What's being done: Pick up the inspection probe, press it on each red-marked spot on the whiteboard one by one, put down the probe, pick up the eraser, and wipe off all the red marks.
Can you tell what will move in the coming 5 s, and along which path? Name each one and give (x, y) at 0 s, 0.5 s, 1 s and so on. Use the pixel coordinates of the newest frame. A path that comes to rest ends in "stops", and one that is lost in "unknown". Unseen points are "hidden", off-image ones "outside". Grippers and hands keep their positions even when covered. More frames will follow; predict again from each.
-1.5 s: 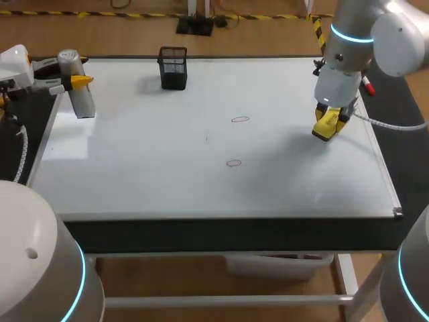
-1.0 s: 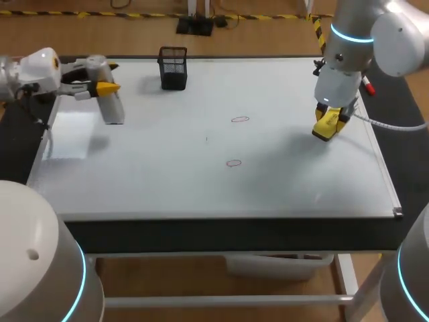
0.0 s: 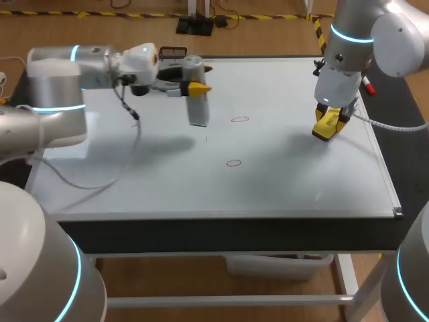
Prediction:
silver inspection probe: (196, 91) (217, 90) (238, 89) (242, 89) (241, 89) (241, 89) (241, 88) (233, 83) (224, 77) (188, 70) (140, 72)
robot's left gripper: (207, 76) (240, 75) (254, 75) (253, 74) (253, 75) (252, 75) (252, 75) (252, 75) (240, 64) (199, 54) (147, 55)

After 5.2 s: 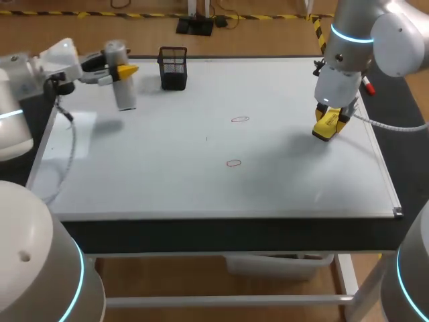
silver inspection probe: (121, 75) (103, 80) (93, 83) stops
yellow whiteboard eraser: (329, 122) (322, 120) (302, 114) (258, 109) (230, 110) (221, 113) (224, 116) (231, 117) (242, 118) (254, 118) (249, 109)
robot's left gripper: (128, 58) (100, 66) stops
robot's right gripper: (330, 124) (330, 124) (306, 116) (260, 110) (229, 110) (221, 115) (224, 118) (231, 119) (242, 120) (256, 120) (255, 109)

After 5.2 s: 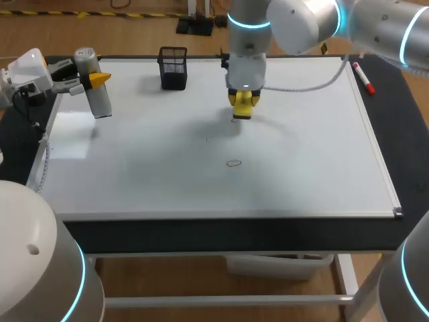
silver inspection probe: (93, 83) (93, 83) (93, 83) (93, 83) (93, 83) (93, 83) (93, 83) (93, 83) (93, 83) (93, 83) (111, 86)
yellow whiteboard eraser: (243, 103) (225, 109) (222, 113) (228, 115) (240, 114) (257, 111) (277, 108) (308, 111) (329, 118) (334, 120) (334, 121)
robot's left gripper: (99, 66) (99, 66) (99, 66) (99, 66) (99, 66) (99, 66) (99, 66) (99, 66) (99, 66) (99, 66) (116, 68)
robot's right gripper: (244, 102) (224, 110) (222, 114) (228, 117) (241, 116) (255, 115) (279, 109) (310, 113) (333, 121) stops

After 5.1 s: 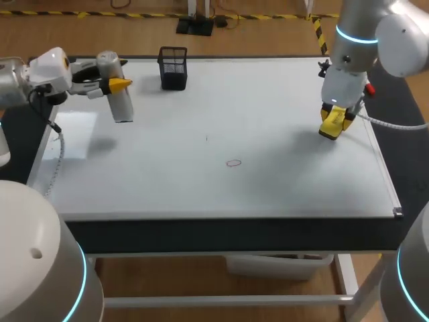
silver inspection probe: (115, 87) (149, 102) (184, 116) (218, 131) (228, 134) (232, 136) (235, 138) (236, 138) (236, 138) (227, 124) (194, 108)
robot's left gripper: (123, 71) (159, 86) (200, 105) (230, 118) (241, 122) (245, 125) (248, 126) (249, 126) (248, 126) (243, 114) (206, 93)

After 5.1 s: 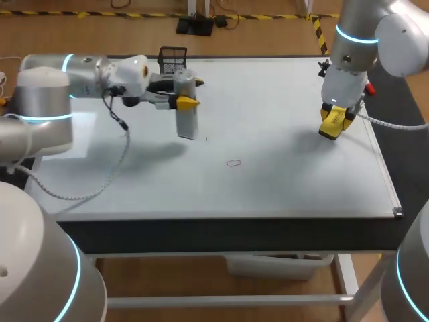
silver inspection probe: (186, 105) (139, 96) (118, 96) (101, 97) stops
yellow whiteboard eraser: (334, 121) (334, 121) (334, 121) (331, 121) (303, 127) (262, 141) (232, 154) (220, 162) (224, 164) (233, 164) (239, 160)
robot's left gripper: (197, 91) (149, 80) (114, 79) (109, 80) stops
robot's right gripper: (336, 123) (336, 123) (336, 123) (336, 123) (308, 127) (260, 142) (231, 155) (220, 162) (221, 165) (233, 165) (245, 166)

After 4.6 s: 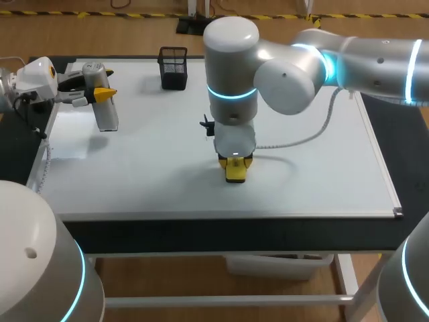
yellow whiteboard eraser: (235, 164) (240, 159) (244, 155) (249, 150) (249, 149) (250, 147) (267, 122) (279, 98) (279, 86) (277, 81) (276, 80)
robot's right gripper: (237, 166) (246, 165) (247, 158) (249, 151) (249, 150) (250, 148) (270, 121) (282, 97) (279, 85) (278, 82) (276, 81)

